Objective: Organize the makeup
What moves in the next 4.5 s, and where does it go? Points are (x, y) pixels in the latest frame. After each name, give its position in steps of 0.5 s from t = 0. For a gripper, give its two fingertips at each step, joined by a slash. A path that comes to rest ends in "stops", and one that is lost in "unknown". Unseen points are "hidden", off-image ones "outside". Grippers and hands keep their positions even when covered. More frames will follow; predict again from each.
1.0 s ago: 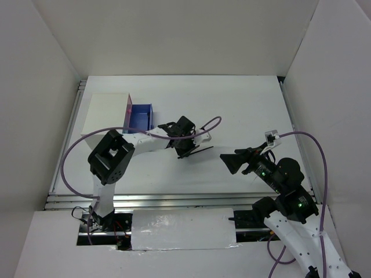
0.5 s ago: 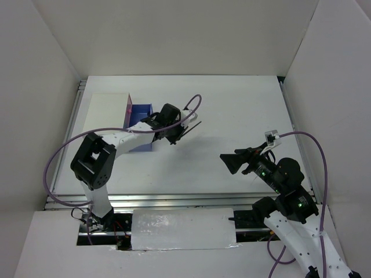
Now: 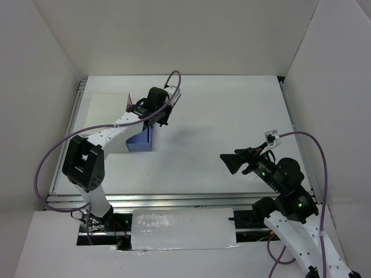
thin black makeup pencil: (170, 110) (152, 112) (144, 123) (145, 127) (146, 127) (135, 127) hidden hidden hidden hidden
blue organizer drawer: (140, 127) (140, 127) (140, 127) (140, 127) (140, 127) (130, 127) (123, 127) stops
robot's left gripper: (166, 117)/(166, 117) (146, 113)/(146, 113) (136, 120)/(141, 120) (152, 120)/(152, 120) (154, 130)/(154, 130) (141, 126)/(141, 126) (133, 125)/(133, 125) (130, 124)/(131, 124) (143, 124)/(163, 126) (104, 133)/(126, 126)
robot's right gripper: (220, 153)/(234, 149) (220, 153)/(234, 149) (220, 153)/(234, 149) (220, 153)/(234, 149) (220, 153)/(234, 149) (219, 153)/(233, 149) (219, 152)/(232, 148) (218, 153)/(231, 149) (219, 150)/(233, 147) (233, 138)/(250, 143)

